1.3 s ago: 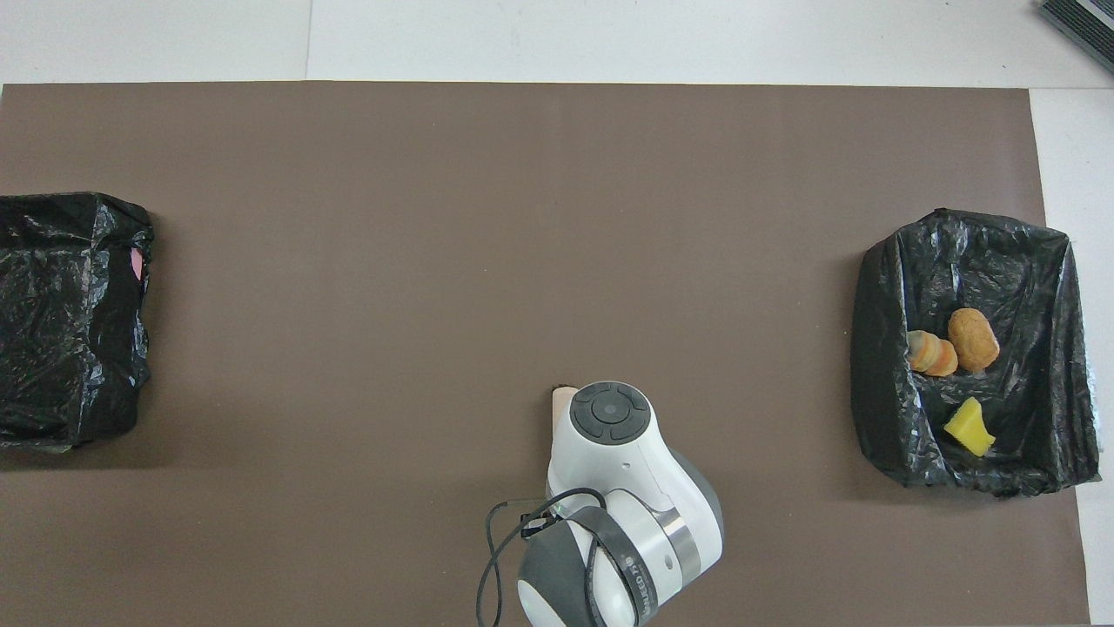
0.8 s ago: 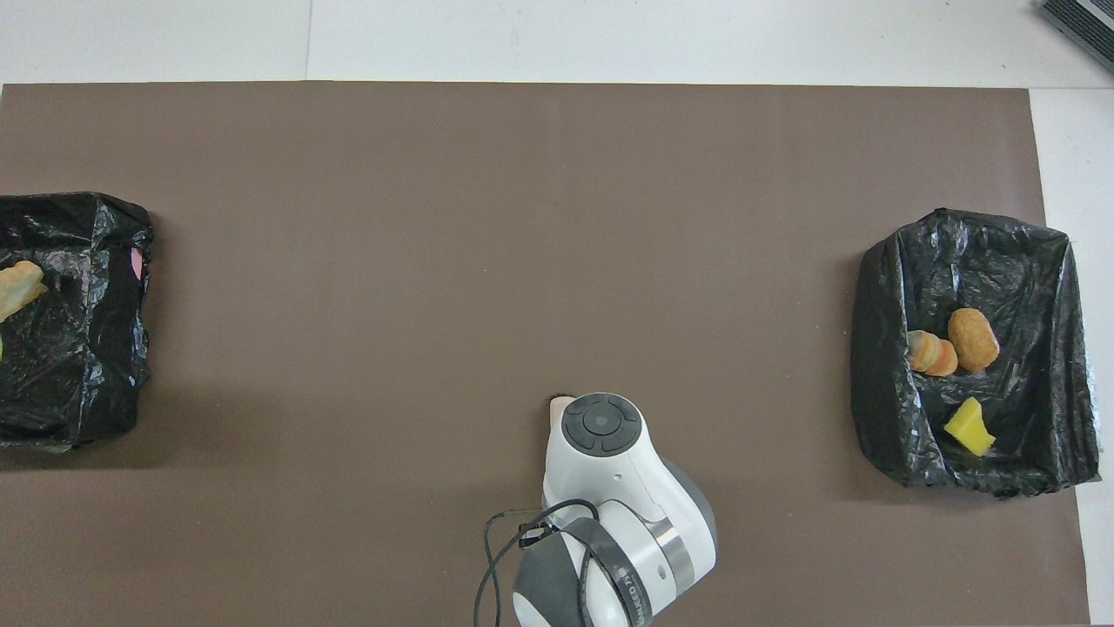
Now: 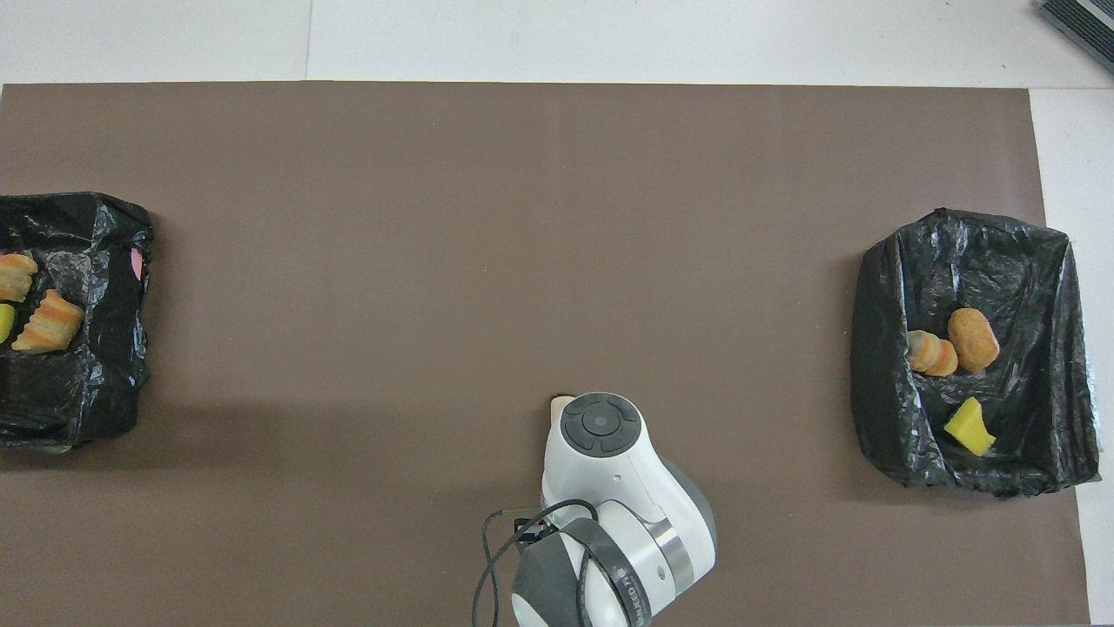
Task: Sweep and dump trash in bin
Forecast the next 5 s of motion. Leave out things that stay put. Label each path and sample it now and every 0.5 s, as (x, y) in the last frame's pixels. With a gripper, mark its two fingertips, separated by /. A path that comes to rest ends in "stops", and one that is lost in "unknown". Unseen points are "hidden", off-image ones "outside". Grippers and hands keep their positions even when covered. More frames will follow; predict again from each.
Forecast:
beige dustpan: hidden (84, 270) (287, 247) (437, 237) (511, 229) (561, 234) (576, 239) stops
robot's left gripper: outside outside (240, 314)/(218, 296) (428, 293)/(404, 287) (532, 287)/(509, 286) (579, 288)/(557, 288) (591, 287)/(561, 287) (592, 276)/(527, 277) (400, 270)/(319, 272) (248, 303)/(150, 298) (129, 312)/(18, 298)
robot's right gripper: (591, 555)/(549, 556) (598, 487)/(532, 494) (661, 382)/(590, 380) (726, 329)/(648, 325) (930, 299)/(838, 293) (1112, 320)/(1002, 318) outside/(1025, 338) stops

